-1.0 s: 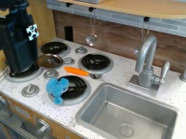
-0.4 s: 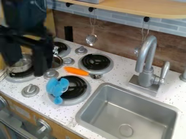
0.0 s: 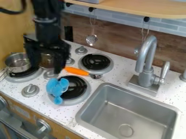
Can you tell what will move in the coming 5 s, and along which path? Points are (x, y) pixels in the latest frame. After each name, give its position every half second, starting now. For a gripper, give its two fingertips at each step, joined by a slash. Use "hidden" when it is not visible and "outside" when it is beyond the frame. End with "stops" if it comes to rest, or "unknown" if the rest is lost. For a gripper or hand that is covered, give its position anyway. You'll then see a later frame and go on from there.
blue plush toy: (57, 89) (57, 89) (57, 89) (57, 90) (57, 90) (55, 92) (54, 94) (49, 85) (43, 70) (36, 54) (31, 43)
black robot gripper: (35, 67)/(58, 73) (51, 74)/(71, 79) (58, 78)/(76, 83) (55, 77)/(72, 82) (53, 76)/(68, 81) (51, 80)/(66, 86) (51, 86)/(62, 91) (49, 77)/(56, 81) (43, 62)/(49, 64) (38, 46)/(42, 48) (30, 35)/(34, 37)

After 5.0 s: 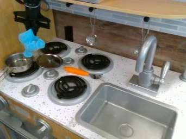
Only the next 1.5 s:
blue plush toy: (31, 43) (24, 45) (18, 48) (11, 50)
black robot gripper: (30, 35)/(34, 37) (24, 38)/(28, 40) (17, 41)/(21, 42) (11, 44)/(15, 45)

